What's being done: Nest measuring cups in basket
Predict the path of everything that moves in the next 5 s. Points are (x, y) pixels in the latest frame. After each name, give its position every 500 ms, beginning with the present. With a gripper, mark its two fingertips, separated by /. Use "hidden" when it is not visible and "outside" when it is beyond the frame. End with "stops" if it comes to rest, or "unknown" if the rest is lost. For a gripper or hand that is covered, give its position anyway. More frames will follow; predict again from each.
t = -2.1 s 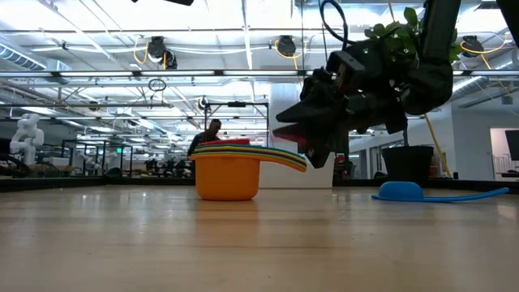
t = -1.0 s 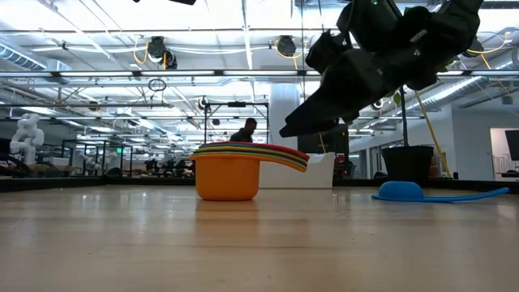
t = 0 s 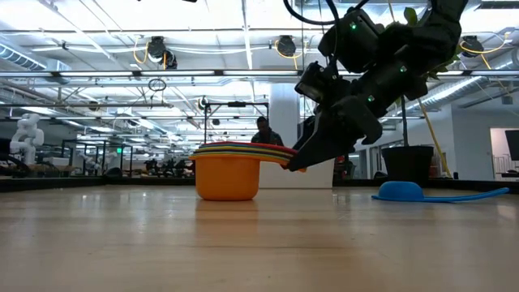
blue measuring cup: (425, 194) (425, 194) (425, 194) (425, 194) (425, 194) (425, 194) (425, 194) (422, 192) (408, 175) (383, 137) (334, 27)
robot's right gripper: (288, 169)/(284, 168) (287, 169)/(285, 168) (290, 168)/(286, 168) (333, 158)/(329, 159) (447, 157)/(430, 162) outside/(479, 163) outside/(481, 187) (493, 208)/(471, 195) (480, 200)/(479, 199) (444, 131)/(444, 131) outside

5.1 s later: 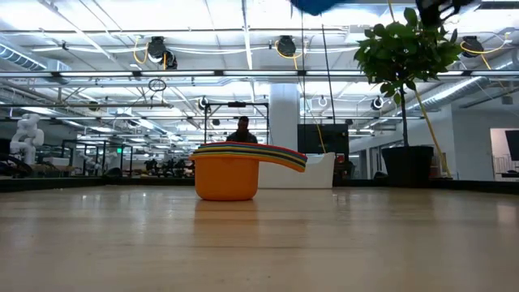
blue measuring cup: (323, 2) hidden hidden (243, 82) (242, 104) (242, 123) (243, 131) (244, 138) (244, 146) stops
robot's right gripper: outside outside (314, 23)/(314, 23) (294, 74)/(294, 74) (289, 95)/(289, 95) (289, 117)/(289, 117) (289, 126)/(287, 131) (285, 124)/(281, 136) (305, 121)/(299, 131) (298, 134)/(291, 137) (297, 166)/(289, 165)

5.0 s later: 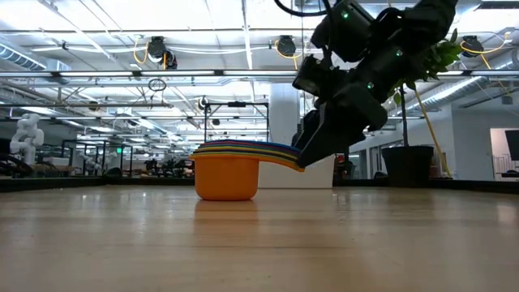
orange measuring cup: (234, 174) (235, 174) (233, 174) (234, 174) (234, 174) (234, 174) (234, 174) (234, 174) (234, 174) (232, 173) (235, 161)
robot's right gripper: (297, 166)/(289, 165) (286, 163)/(282, 164) (282, 160)/(280, 162) (284, 156)/(281, 160) (296, 169)/(289, 165) (291, 163)/(283, 157) (296, 170)/(289, 161) (283, 197)/(278, 185) (287, 172)/(283, 166) (289, 175)/(286, 169) (289, 170)/(286, 168)

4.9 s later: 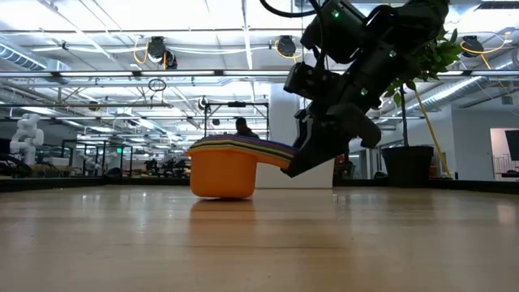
orange measuring cup: (230, 171) (255, 122) (349, 169) stops
green measuring cup: (232, 165) hidden (339, 168) (347, 169) stops
purple measuring cup: (233, 161) hidden (332, 168) (346, 169) stops
yellow measuring cup: (234, 157) hidden (323, 170) (344, 170) stops
teal measuring cup: (236, 152) hidden (242, 180) stops
red measuring cup: (238, 147) hidden (238, 187) stops
blue measuring cup: (240, 142) hidden (216, 182) (203, 182) stops
robot's left gripper: outside (186, 7)/(188, 10) (187, 41)/(190, 47) (187, 48)/(192, 53) (200, 60)/(206, 58) (244, 26)/(250, 8) (279, 30)/(286, 14) (313, 61)/(327, 53) (314, 90)/(324, 90) (304, 119)/(312, 126) (316, 157)/(318, 172)
robot's right gripper: (289, 175)/(286, 172) (296, 115)/(296, 113) (314, 109)/(314, 109) (305, 94)/(305, 94) (322, 105)/(322, 105) (346, 106)/(346, 106) (377, 105)/(377, 105) (406, 105)/(406, 105) (388, 66)/(388, 66) (375, 54)/(375, 54) (384, 80)/(384, 80)

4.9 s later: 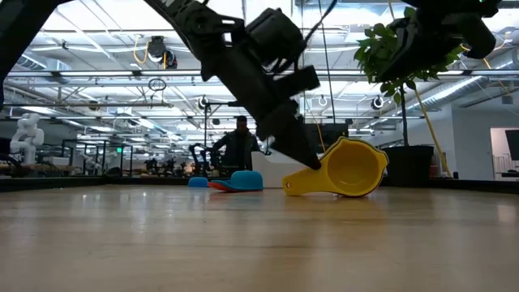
orange measuring cup: (348, 169) (348, 169) (354, 168) (303, 96) hidden hidden hidden hidden hidden hidden (302, 130)
green measuring cup: (347, 169) (347, 169) (353, 168) (301, 96) hidden hidden hidden hidden hidden hidden (302, 125)
purple measuring cup: (346, 169) (346, 169) (351, 168) (300, 95) hidden hidden hidden hidden hidden hidden (303, 120)
yellow measuring cup: (344, 170) (344, 170) (348, 169) (298, 96) hidden hidden hidden hidden hidden hidden (306, 113)
robot's left gripper: (315, 156)/(317, 166) (317, 167)/(320, 175) (323, 173)/(322, 177) (287, 96)/(287, 96) (245, 29)/(246, 27) outside outside outside outside outside outside
robot's right gripper: (383, 79)/(383, 79) (389, 81)/(389, 81) (387, 79)/(387, 79) (389, 80)/(389, 80) (353, 57)/(353, 57) (324, 19)/(323, 21) outside outside outside outside (331, 90)/(330, 96)

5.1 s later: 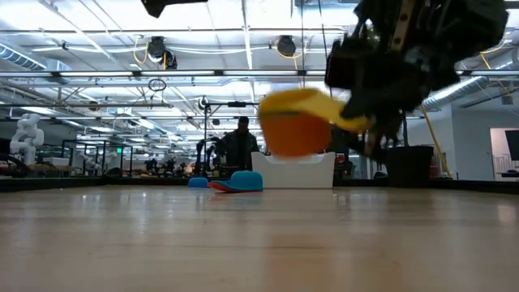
orange measuring cup: (302, 130) (269, 143) (246, 155) (265, 161) (284, 168) (300, 174) (305, 175) (305, 175) (310, 175) (322, 175) (324, 175)
green measuring cup: (302, 125) (269, 135) (246, 144) (265, 153) (285, 162) (301, 169) (304, 170) (304, 170) (309, 170) (323, 170) (325, 170)
purple measuring cup: (303, 120) (270, 128) (247, 136) (266, 146) (286, 156) (301, 165) (303, 166) (303, 166) (309, 166) (323, 166) (326, 166)
yellow measuring cup: (306, 113) (272, 119) (249, 126) (268, 138) (287, 150) (302, 160) (302, 162) (302, 162) (308, 162) (324, 162) (328, 162)
robot's left gripper: outside (187, 13)/outside (173, 2)/outside (171, 0)/outside outside outside (182, 3)/outside (215, 112)/(217, 111) (248, 171)/(249, 170) (285, 133)/(285, 131) (254, 103)/(253, 102)
robot's right gripper: (343, 118)/(342, 123) (389, 84)/(388, 96) (339, 104)/(337, 121) (328, 113)/(328, 143) (320, 128)/(321, 158) (330, 121)/(329, 142) (338, 104)/(340, 114) (349, 81)/(347, 91) (373, 84)/(365, 91) (368, 15)/(357, 32) (383, 89)/(379, 102)

